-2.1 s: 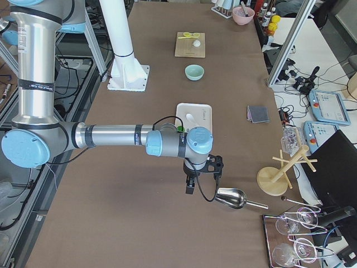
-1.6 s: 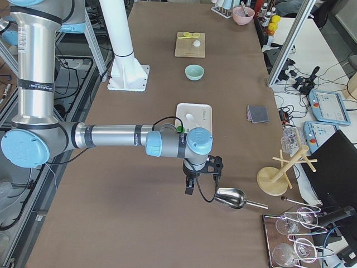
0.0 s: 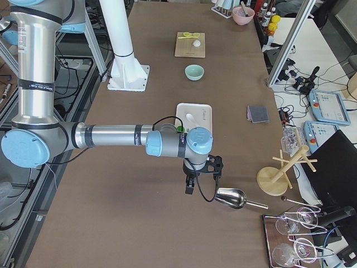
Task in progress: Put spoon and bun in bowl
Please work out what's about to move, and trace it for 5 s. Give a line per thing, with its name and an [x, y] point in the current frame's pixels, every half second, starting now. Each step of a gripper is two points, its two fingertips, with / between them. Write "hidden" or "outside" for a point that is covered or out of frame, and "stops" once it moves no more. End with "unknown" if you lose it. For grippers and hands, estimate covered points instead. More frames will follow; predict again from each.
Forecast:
white spoon: [194, 122] [194, 122] hidden hidden hidden [194, 122] [194, 122] [194, 122] [193, 122] [192, 122] [192, 114]
robot's left gripper: outside outside outside [212, 4]/[211, 7] [213, 6]/[213, 10] stops
robot's right gripper: [191, 171]/[188, 190] [190, 168]/[188, 187] [200, 151]/[199, 169] [206, 127]/[204, 142] [206, 114]/[203, 127] [203, 115]/[198, 126] [201, 119]/[196, 128] [199, 122]/[194, 130] [198, 124]/[194, 130] [196, 126]/[194, 128] [197, 121]/[197, 122]

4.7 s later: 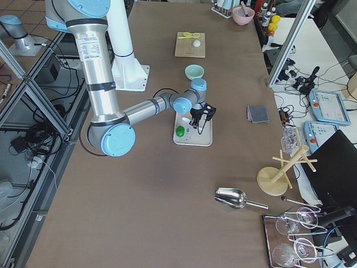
white spoon: [191, 122] [193, 110] [194, 98] [196, 86] [195, 76] [195, 73] [195, 69] [195, 66] [195, 68] [196, 70] [196, 72]
robot's left gripper: [214, 6]/[215, 9] [214, 6]/[215, 10] [210, 16]/[209, 20] [201, 30]/[200, 35] [197, 38]/[195, 43] [196, 41]/[195, 46] [196, 43]/[196, 44] [198, 37]/[198, 38] stops
robot's right gripper: [196, 126]/[195, 127] [198, 116]/[198, 117] [201, 98]/[200, 99] [200, 83]/[200, 84] [201, 79]/[200, 80] [201, 78]/[200, 79] [200, 76]/[199, 77] [199, 68]/[199, 69] [202, 66]/[202, 67] stops

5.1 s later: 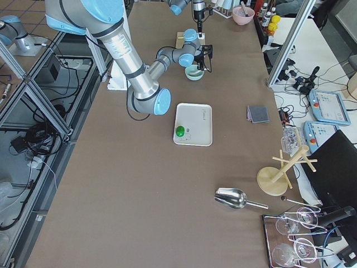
robot's left gripper: [200, 38]/[199, 38] [202, 44]/[202, 44] [199, 58]/[200, 59] [195, 70]/[195, 70] [193, 66]/[194, 69] [195, 62]/[197, 66] [207, 42]/[208, 47] [215, 8]/[213, 14] outside outside outside
robot's right gripper: [203, 67]/[202, 70] [210, 62]/[209, 72] [213, 77]/[215, 88] [213, 86]/[215, 98] [213, 89]/[214, 101] [213, 95]/[215, 107] [213, 114]/[216, 126] [211, 135]/[217, 149] [208, 157]/[211, 175] [205, 159]/[208, 177] [197, 153]/[199, 171]

